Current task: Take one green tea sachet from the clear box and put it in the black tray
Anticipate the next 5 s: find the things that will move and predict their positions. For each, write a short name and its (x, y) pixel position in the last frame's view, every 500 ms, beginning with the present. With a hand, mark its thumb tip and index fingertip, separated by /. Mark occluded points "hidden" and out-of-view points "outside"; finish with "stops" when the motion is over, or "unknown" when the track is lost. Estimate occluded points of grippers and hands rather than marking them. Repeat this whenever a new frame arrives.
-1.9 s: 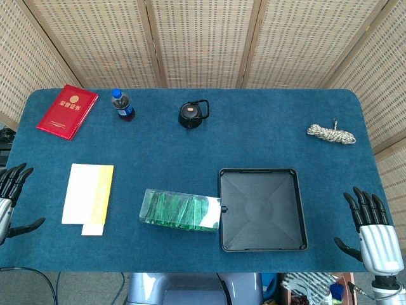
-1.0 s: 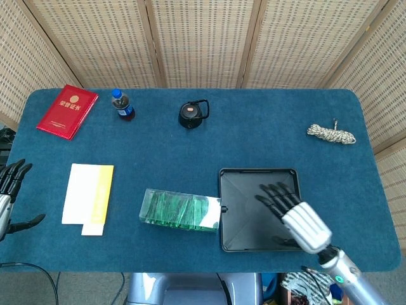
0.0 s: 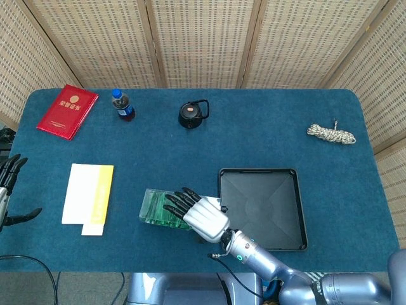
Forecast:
clear plastic tea box: (180, 210) (180, 210) (181, 207) (178, 204) (175, 202) (174, 199) (174, 192) (176, 196) (175, 193) stops
left robot hand: (42, 208)/(28, 158) (39, 206)/(22, 156) (38, 206)/(22, 156) (39, 206)/(22, 156) (37, 205)/(21, 154) (34, 203)/(15, 152) (29, 202)/(9, 151) (32, 203)/(12, 152) (33, 203)/(14, 152) (36, 204)/(19, 154) (42, 206)/(28, 156)
right robot hand: (195, 238)/(163, 207) (192, 228)/(165, 200) (195, 220)/(173, 194) (191, 210)/(171, 186) (184, 196)/(166, 173) (175, 181)/(159, 161) (173, 170)/(158, 151) (175, 175)/(164, 157) (173, 175)/(159, 156) (172, 178)/(155, 151) (183, 189)/(171, 170)

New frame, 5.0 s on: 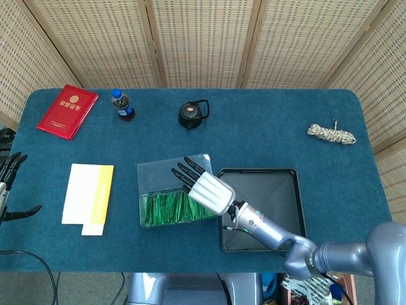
green tea sachet: (195, 205) (195, 205) (195, 205) (195, 205) (195, 205) (195, 205) (195, 205) (195, 205) (195, 205) (198, 202) (206, 198)
right robot hand: (183, 189)/(171, 170) (185, 190)/(173, 171) (185, 192)/(173, 172) (186, 194)/(173, 174) (186, 198)/(172, 179) (186, 199)/(172, 181) (186, 199)/(172, 183) (186, 199)/(173, 184) (187, 198)/(173, 184) (190, 196)/(176, 182) (196, 191)/(182, 176)

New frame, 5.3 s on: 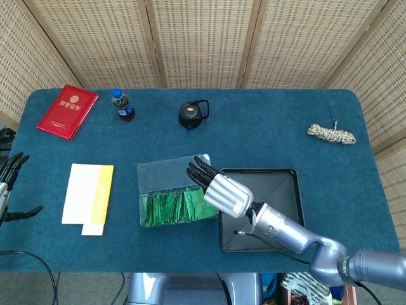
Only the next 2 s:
green tea sachet: (212, 194) (245, 190) (260, 200) (256, 208) (256, 208)
right robot hand: (202, 187)/(187, 170) (241, 180)/(227, 159) (257, 185)/(246, 164) (257, 190)/(243, 170) (295, 206)/(286, 173)

